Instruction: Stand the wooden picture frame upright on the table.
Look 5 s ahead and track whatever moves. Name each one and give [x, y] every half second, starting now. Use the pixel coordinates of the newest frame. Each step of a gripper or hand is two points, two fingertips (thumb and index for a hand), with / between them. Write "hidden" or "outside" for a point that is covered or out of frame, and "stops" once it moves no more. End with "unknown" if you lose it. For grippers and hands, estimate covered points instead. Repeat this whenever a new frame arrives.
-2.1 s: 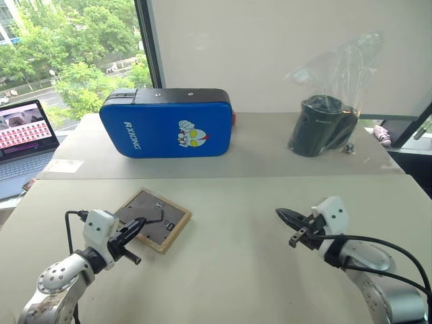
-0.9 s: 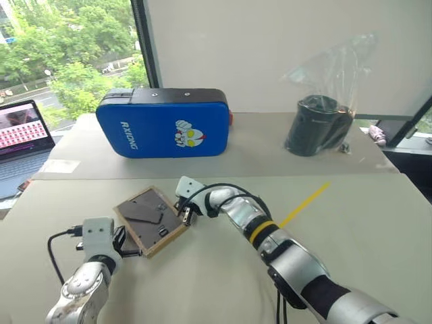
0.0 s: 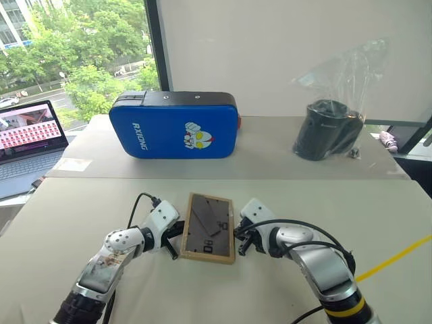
wooden picture frame: [209, 228] [203, 232] [207, 232] [213, 234] [213, 236] [213, 236] [213, 236] [215, 236] [216, 235] [216, 234] [216, 228]
left gripper: [188, 222]/[190, 225] [151, 225]/[157, 236] [175, 219]/[171, 242] [200, 221]/[196, 244] [202, 229]/[198, 246] [202, 232]/[199, 247] [202, 236]/[199, 247] [203, 236]/[200, 247] [204, 235]/[200, 246] [205, 234]/[200, 246] [203, 227]/[198, 243]
right gripper: [232, 234]/[233, 230] [235, 230]/[236, 228] [237, 230]/[238, 228] [235, 233]/[236, 230] [223, 234]/[226, 227] [209, 235]/[213, 223] [194, 236]/[201, 219] [204, 234]/[210, 230] [212, 227]/[220, 239] [221, 219]/[229, 247] [222, 219]/[228, 237]
human hand: outside outside outside outside outside outside [26, 200]/[33, 189] [22, 199]/[27, 189] [14, 197]/[17, 189] [7, 196]/[6, 189] [6, 195]/[5, 189]

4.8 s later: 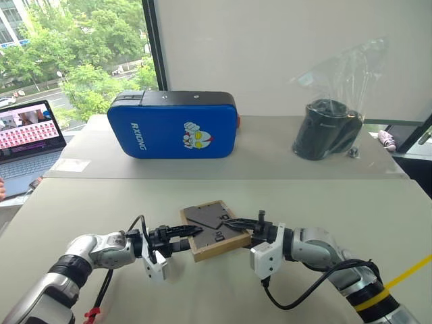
wooden picture frame: [215, 230] [216, 224] [215, 224] [216, 228] [214, 229] [218, 236] [220, 240] [222, 241] [220, 239] [219, 237] [225, 222]
left gripper: [203, 229]/[198, 242] [201, 222]/[197, 245] [202, 222]/[197, 244] [205, 226]/[199, 241] [203, 227]/[198, 242] [206, 234]/[200, 248] [208, 238]/[202, 252] [210, 240]/[202, 253] [208, 237]/[201, 251] [206, 234]/[200, 248] [198, 229]/[196, 247]
right gripper: [222, 222]/[228, 240] [223, 214]/[228, 231] [221, 216]/[226, 234] [223, 220]/[230, 243] [267, 230]/[268, 210] [215, 227]/[220, 213] [200, 230]/[204, 219] [225, 226]/[232, 214] [240, 228]/[246, 249] [238, 230]/[243, 252] [242, 221]/[246, 228]
human hand: [5, 196]/[5, 189] [7, 195]/[6, 188] [4, 195]/[4, 189] [6, 194]/[6, 188] [2, 198]/[2, 193] [4, 194]/[4, 188] [6, 194]/[5, 188] [18, 197]/[22, 186] [22, 202]/[29, 190] [25, 202]/[33, 191] [26, 201]/[33, 190]

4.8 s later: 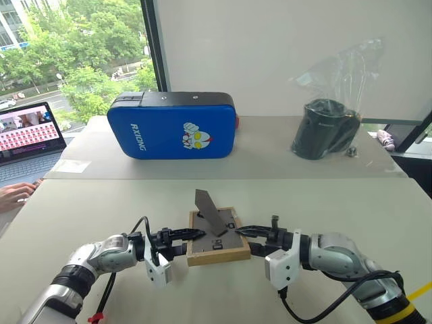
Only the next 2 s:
wooden picture frame: [219, 236] [233, 205] [242, 193] [246, 203] [249, 204]
left gripper: [206, 233]/[199, 248] [188, 224]/[192, 247] [180, 219]/[190, 246] [181, 214]/[193, 241] [169, 205]/[188, 231]
right gripper: [235, 231]/[240, 246] [249, 209]/[253, 208] [258, 200]/[262, 190] [270, 211]/[276, 201] [293, 226]/[302, 212]
human hand: [26, 202]/[34, 190] [26, 201]/[33, 189] [22, 200]/[26, 190] [16, 200]/[18, 190] [18, 198]/[20, 188]

